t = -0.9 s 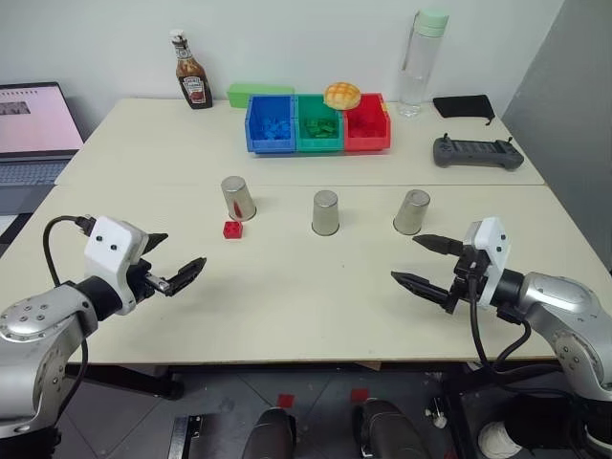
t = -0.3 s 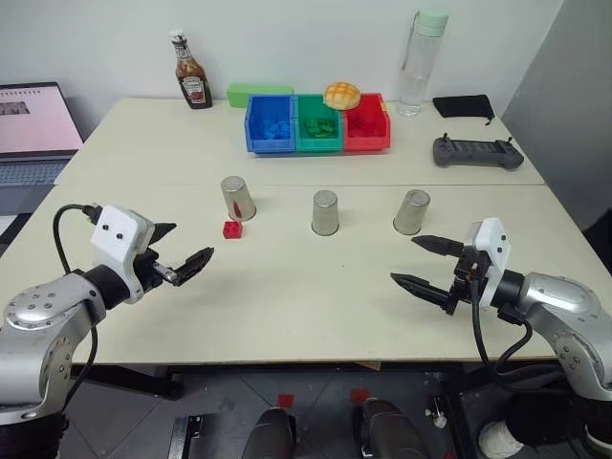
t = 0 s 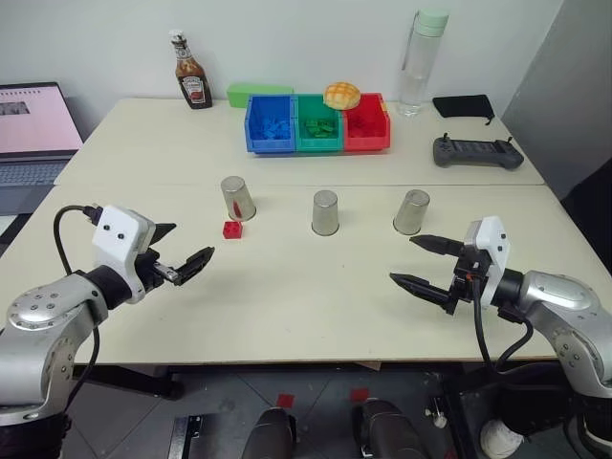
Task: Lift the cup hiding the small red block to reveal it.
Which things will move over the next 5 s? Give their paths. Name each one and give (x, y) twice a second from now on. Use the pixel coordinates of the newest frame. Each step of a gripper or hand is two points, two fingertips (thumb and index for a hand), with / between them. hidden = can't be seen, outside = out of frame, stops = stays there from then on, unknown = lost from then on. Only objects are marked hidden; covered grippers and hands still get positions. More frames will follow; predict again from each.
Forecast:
metal cup: (238, 198) (238, 198) (227, 183) (226, 216) hidden (309, 213) (308, 213) (307, 213) (305, 213) (304, 185) (333, 190)
metal cup: (325, 212) (325, 212) (325, 212) (324, 212) hidden (215, 214) (214, 215) (213, 215) (211, 215) stops
small red block: (232, 229) (232, 229) (232, 229) hidden hidden hidden hidden hidden hidden (302, 223) (299, 223)
left gripper: (177, 225)/(215, 248) (185, 227)/(222, 251) (185, 228)/(223, 251) (185, 231)/(221, 254) (185, 231)/(221, 254) (192, 228)/(228, 251) (203, 232)/(236, 257) (214, 239)/(243, 267) (217, 241)/(245, 270) (217, 240)/(245, 269) (221, 237)/(248, 266)
right gripper: (409, 239)/(389, 274) (408, 240)/(388, 275) (406, 241)/(387, 276) (406, 246)/(387, 281) (405, 247)/(387, 282) (402, 241)/(381, 276) (368, 224)/(346, 252) (330, 205)/(307, 222) (313, 203)/(290, 214) (312, 178)/(289, 187) (340, 183)/(318, 192)
hand on the left: outside outside (235, 196)/(230, 167) (237, 229)/(205, 208) (297, 218)/(267, 199) (335, 184)/(305, 171) outside outside outside outside outside
hand on the right: outside outside outside (320, 196)/(303, 205) (245, 198)/(223, 208) (217, 122)/(191, 138) outside outside outside outside outside

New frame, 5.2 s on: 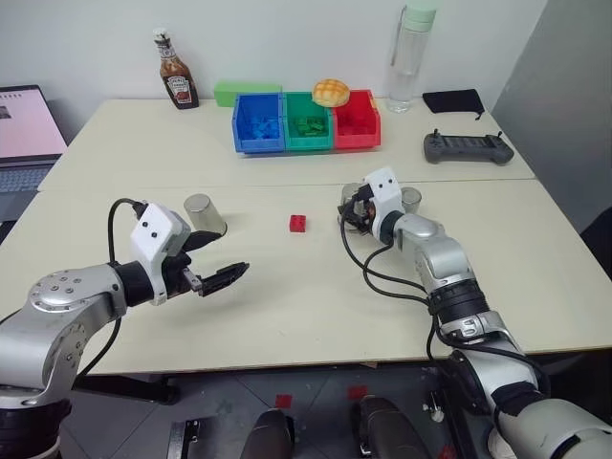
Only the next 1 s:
right gripper: (360, 199)/(338, 208) (362, 179)/(337, 201) (367, 159)/(338, 191)

